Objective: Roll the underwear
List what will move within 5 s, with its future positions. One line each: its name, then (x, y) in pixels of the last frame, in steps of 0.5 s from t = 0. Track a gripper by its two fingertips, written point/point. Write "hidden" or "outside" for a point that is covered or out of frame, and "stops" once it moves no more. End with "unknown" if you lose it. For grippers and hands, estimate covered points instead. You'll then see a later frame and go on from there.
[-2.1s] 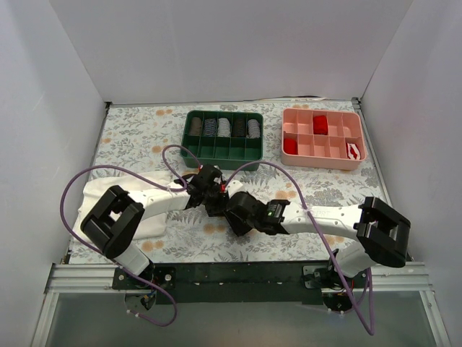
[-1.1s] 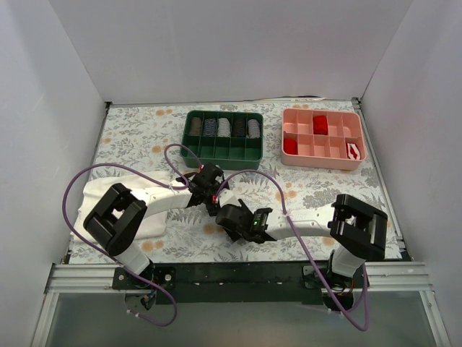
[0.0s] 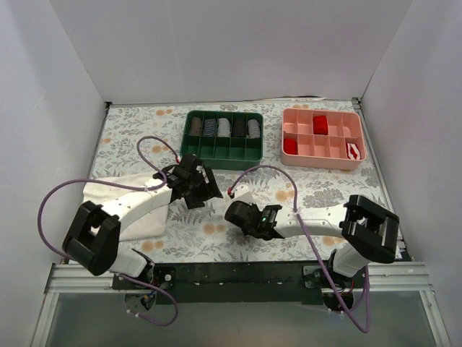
black rolled underwear: hidden (254, 187) (259, 156) (255, 151) (254, 152) (254, 152) (254, 152) (253, 153) (253, 153) (257, 155) (265, 158)
green divided tray: (222, 140) (222, 140) (222, 140) (222, 140) (222, 140) (222, 140) (222, 140) (222, 140) (222, 140) (226, 142) (233, 146)
robot's left gripper: (205, 204)/(222, 196) (199, 196)/(217, 188) (197, 194)/(216, 186) (196, 195)/(216, 189) (196, 196)/(216, 190) (196, 197)/(216, 192) (197, 200)/(216, 194) (196, 201)/(216, 196) (195, 205)/(215, 199) (195, 206)/(215, 201) (195, 208)/(214, 203)
robot's right gripper: (246, 223)/(252, 220) (258, 189)/(265, 187) (259, 153)/(266, 151) (257, 149)/(263, 147) (258, 151)/(264, 149) (262, 145)/(268, 143) (261, 145)/(267, 142) (255, 152)/(261, 149) (252, 153)/(258, 151) (255, 159)/(261, 158) (267, 167)/(273, 166)

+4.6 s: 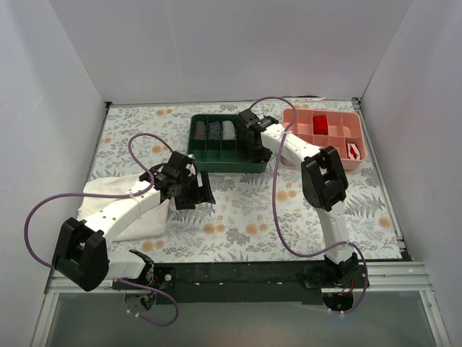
black rolled underwear: (258, 155) (267, 159) (268, 158) stops
green divided tray: (227, 143) (235, 147) stops
robot's right gripper: (259, 161)/(265, 160) (267, 167)/(273, 165) (267, 165)/(273, 163) (262, 161)/(274, 157) (266, 142)/(267, 142) (269, 165)/(269, 165) (269, 161)/(269, 161) (266, 147)/(266, 147) (263, 149)/(263, 149) (261, 149)/(261, 149) (259, 134)/(261, 133)

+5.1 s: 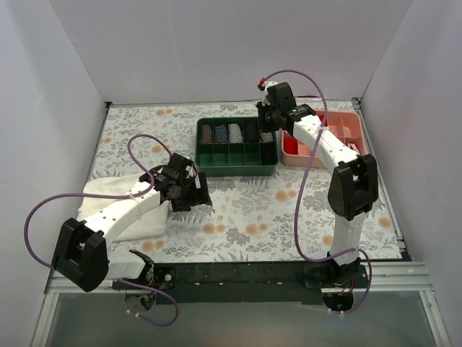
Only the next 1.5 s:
robot's left gripper: (190, 209)/(211, 203) (189, 203)/(211, 197) (188, 197)/(213, 190) (190, 183)/(214, 175)
robot's right gripper: (259, 128)/(262, 128) (270, 161)/(271, 160) (270, 154)/(272, 153) (275, 160)/(294, 156)

